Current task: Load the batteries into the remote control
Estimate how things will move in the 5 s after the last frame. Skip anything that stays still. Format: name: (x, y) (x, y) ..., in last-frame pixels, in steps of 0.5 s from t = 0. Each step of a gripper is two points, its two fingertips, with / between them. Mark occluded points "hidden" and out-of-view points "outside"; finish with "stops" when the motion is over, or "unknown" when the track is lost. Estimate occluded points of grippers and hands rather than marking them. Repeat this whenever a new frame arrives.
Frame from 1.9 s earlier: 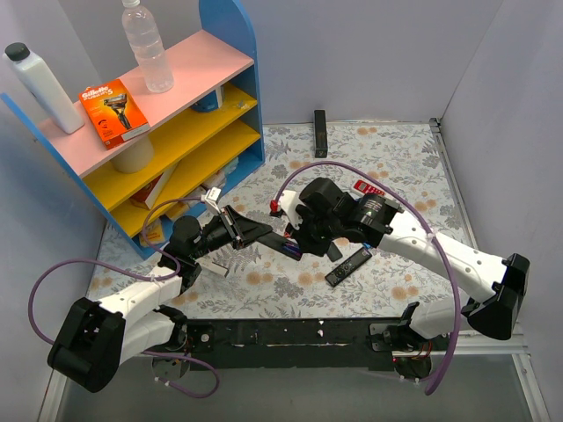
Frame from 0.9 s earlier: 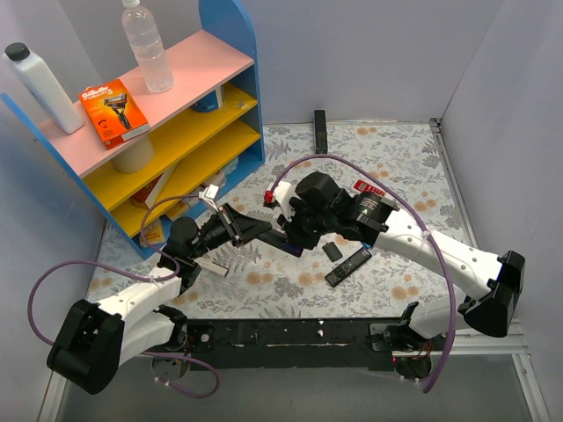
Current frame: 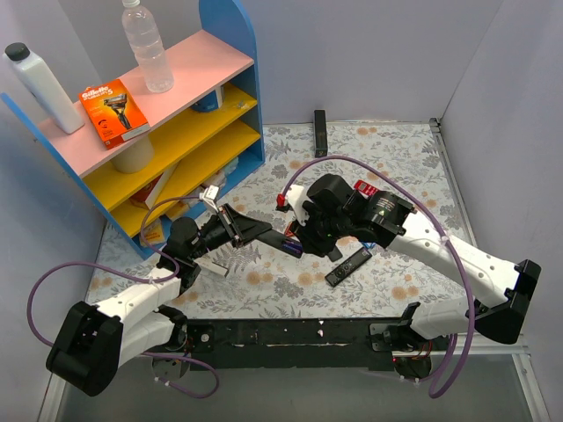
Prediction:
purple battery: (293, 244) (292, 244) (291, 244) (289, 244) (288, 242) (289, 242) (290, 251) (288, 255) stops
robot's right gripper: (303, 250)/(307, 243) (300, 248)/(302, 244) (300, 247)/(301, 246) (297, 247)/(297, 246) (296, 243)/(297, 242) (295, 243)/(300, 236) (295, 253)/(298, 248) (294, 258)/(295, 255) (286, 256)/(289, 251) (281, 253)/(281, 250) (287, 242)/(294, 232)

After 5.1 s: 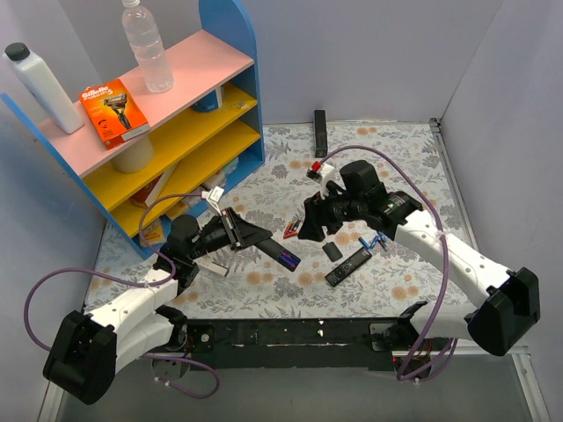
robot's right gripper: (298, 235)/(309, 224) (323, 253)/(343, 243) (328, 259)/(343, 252) (329, 260)/(342, 254) (329, 259)/(342, 253) (332, 253)/(335, 251) (328, 257)/(344, 246) (333, 258)/(346, 244) (329, 257)/(337, 244) (322, 258)/(330, 249) (319, 262)/(328, 251)

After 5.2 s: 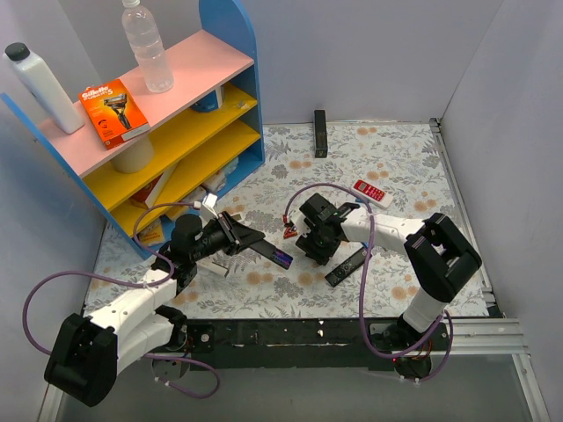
black remote control: (268, 250) (267, 249) (266, 249) (269, 248) (273, 245) (274, 245) (274, 244) (280, 246) (287, 249) (288, 248) (289, 243)
robot's left gripper: (262, 236)/(264, 234) (261, 235)/(262, 234) (260, 236)/(261, 234) (263, 236)/(265, 234) (267, 231)/(268, 229) (267, 230)/(268, 228) (267, 230)/(268, 228) (269, 230)/(270, 228) (280, 234)/(281, 232) (281, 231)/(282, 230) (279, 228)/(280, 227)
robot's right gripper: (319, 263)/(326, 251) (319, 262)/(324, 253) (320, 265)/(325, 256) (316, 256)/(322, 247) (297, 256)/(302, 245) (293, 261)/(298, 250) (292, 261)/(297, 251) (292, 261)/(298, 250) (301, 263)/(307, 252) (277, 255)/(288, 236) (277, 255)/(287, 236)

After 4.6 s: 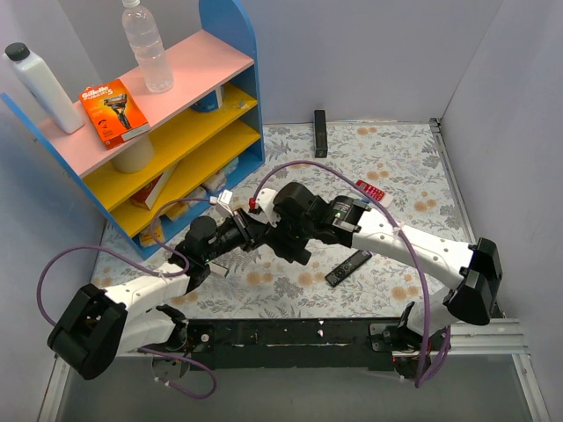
black remote control: (287, 246) (289, 243) (296, 238) (373, 226) (421, 231) (421, 231) (421, 231) (421, 231) (421, 231) (421, 231) hidden
black battery cover: (300, 254) (303, 251) (310, 247) (377, 237) (420, 244) (420, 244) (420, 244) (420, 244) (420, 244) (420, 244) hidden
black remote control with buttons: (348, 266) (348, 266) (348, 266) (348, 266) (348, 266) (348, 266) (348, 266) (348, 266) (337, 267) (319, 266) (312, 260)
robot's left gripper: (280, 232)/(281, 230) (279, 228)/(280, 227) (262, 225)/(278, 216) (235, 212)/(259, 207) (239, 221)/(264, 220) (271, 232)/(296, 235) (306, 254)/(333, 270) (318, 265)/(339, 286) (326, 272)/(334, 280) (289, 270)/(296, 280) (288, 264)/(294, 275)
robot's right gripper: (277, 253)/(288, 234) (277, 255)/(287, 238) (289, 246)/(296, 234) (385, 222)/(399, 222) (416, 235)/(429, 239) (411, 221)/(432, 229) (402, 207)/(424, 214) (395, 214)/(417, 219) (391, 216)/(413, 220) (360, 229)/(377, 220) (329, 255)/(335, 235)

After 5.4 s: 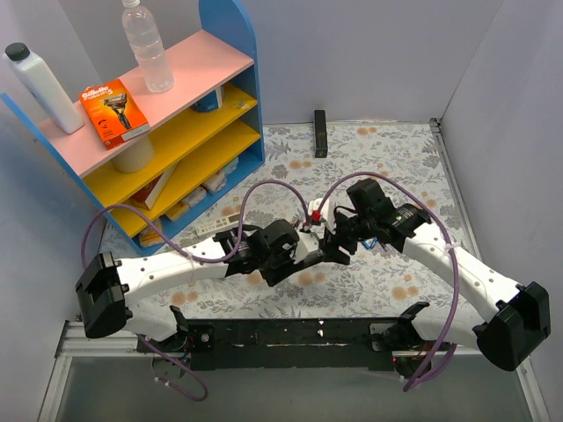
black remote control with buttons: (307, 261) (307, 257) (308, 253) (306, 246) (302, 235) (299, 224) (291, 227) (286, 232) (282, 230) (269, 221) (261, 216)
robot's left gripper: (278, 266)/(283, 277) (283, 257)/(289, 269) (284, 255)/(290, 267) (280, 256)/(286, 268) (272, 239)/(293, 260) (259, 225)/(279, 209) (272, 232)/(285, 210) (277, 231)/(287, 213) (283, 223)/(284, 220) (275, 214)/(277, 211) (265, 209)/(266, 208)
robot's right gripper: (322, 259)/(325, 238) (324, 246)/(333, 230) (315, 244)/(324, 240) (316, 241)/(318, 241) (318, 229)/(319, 228) (307, 220)/(308, 218) (288, 225)/(289, 222) (281, 232)/(282, 229) (279, 250)/(281, 236) (282, 262)/(300, 232) (261, 253)/(286, 237)

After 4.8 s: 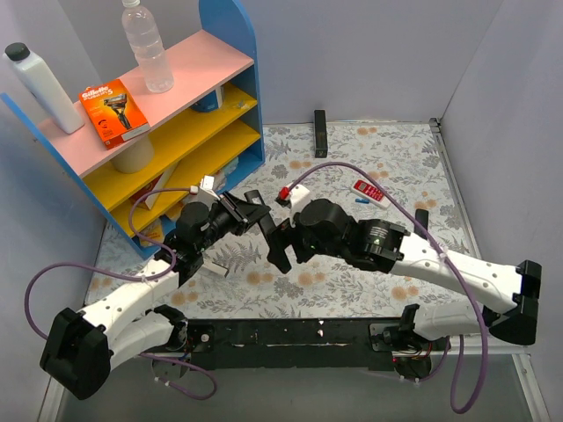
black remote control with buttons: (262, 216) (260, 215) (259, 214) (253, 207) (244, 196) (240, 200) (240, 216) (238, 224) (243, 229) (249, 231) (250, 232)
black battery cover: (268, 229) hidden hidden hidden hidden hidden (325, 269) stops
robot's left gripper: (267, 209)/(268, 207) (264, 208)/(265, 207) (262, 205)/(264, 204) (263, 207)/(265, 206) (264, 205)/(266, 204) (238, 182)/(240, 180) (241, 206)/(243, 205) (239, 212)/(241, 212) (246, 216)/(249, 216) (255, 219)/(257, 220) (256, 220)/(258, 221)
robot's right gripper: (269, 256)/(293, 236) (260, 241)/(283, 229) (262, 239)/(273, 233) (264, 244)/(276, 237) (270, 247)/(281, 241) (302, 281)/(313, 275) (320, 273)/(333, 267) (317, 272)/(342, 262) (350, 242)/(369, 236) (363, 242)/(370, 240) (360, 239)/(365, 237)

